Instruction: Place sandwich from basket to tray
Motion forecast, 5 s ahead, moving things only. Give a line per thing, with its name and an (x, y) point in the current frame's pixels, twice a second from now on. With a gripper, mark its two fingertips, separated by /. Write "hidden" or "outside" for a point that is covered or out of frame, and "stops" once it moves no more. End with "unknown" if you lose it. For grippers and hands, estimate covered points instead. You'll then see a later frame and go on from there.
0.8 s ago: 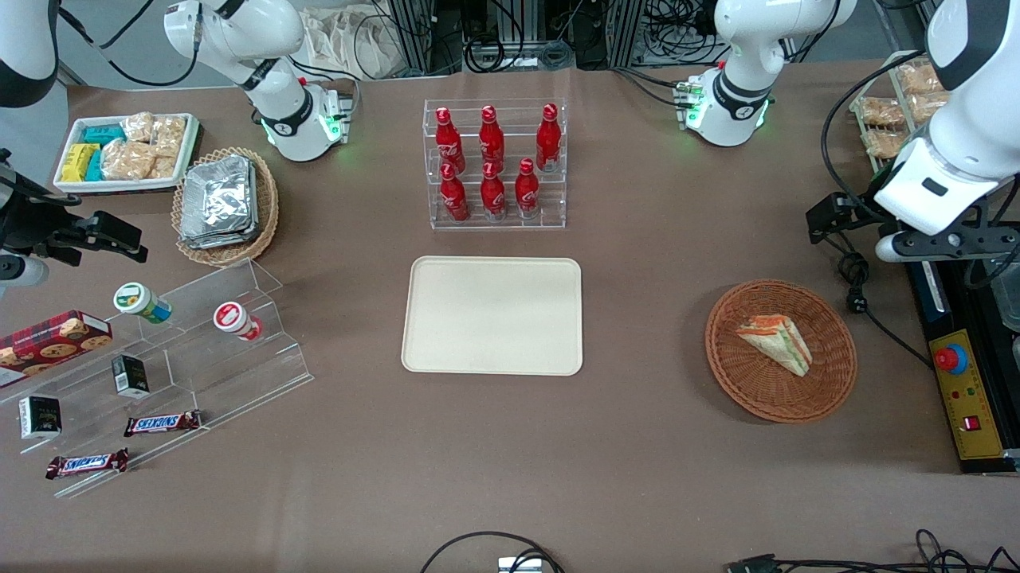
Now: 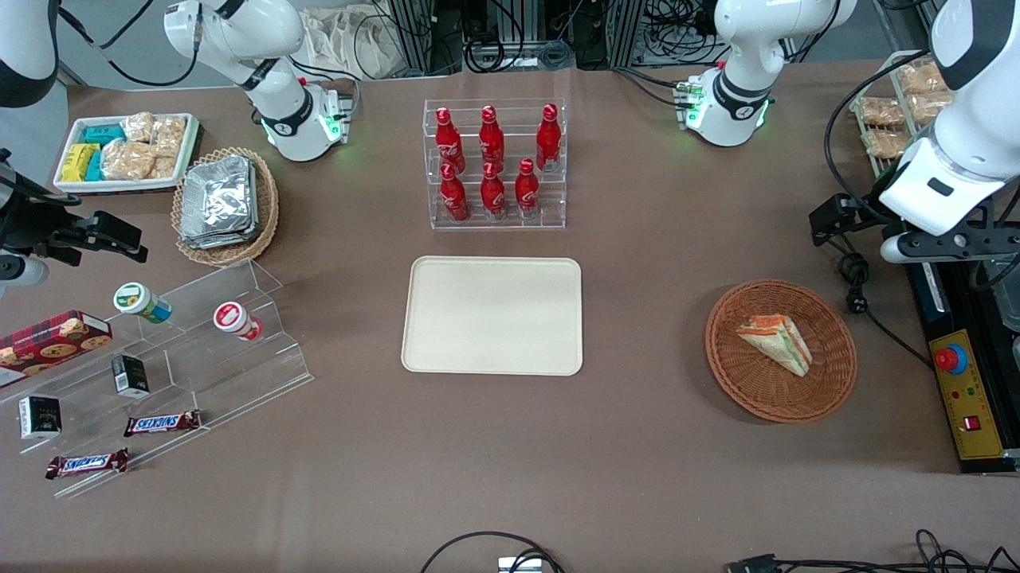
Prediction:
wrapped triangular sandwich: (776, 342) (776, 342) (776, 342) (776, 342) (776, 342) (776, 342) (795, 334) (812, 316) (783, 288) (682, 280) (598, 301)
gripper: (818, 241)/(882, 238) (834, 256)/(892, 244) (808, 303)/(846, 272) (783, 333)/(810, 300) (769, 344)/(794, 312) (767, 343)/(783, 322) (779, 332)/(787, 324) (820, 307)/(829, 303) (793, 261)/(804, 259) (677, 252)/(687, 251) (587, 272)/(597, 272)

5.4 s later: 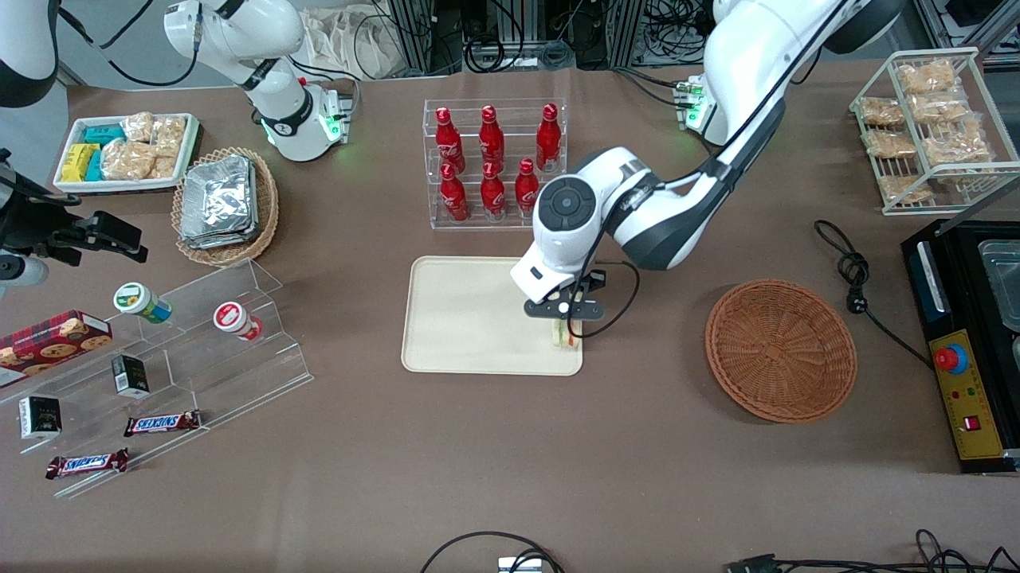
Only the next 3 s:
gripper: (563, 293)/(571, 293) (555, 303)/(562, 304) (540, 304)/(563, 305) (531, 309)/(575, 306) (585, 305)/(635, 297) (684, 296)/(740, 287) (781, 278)/(843, 276)

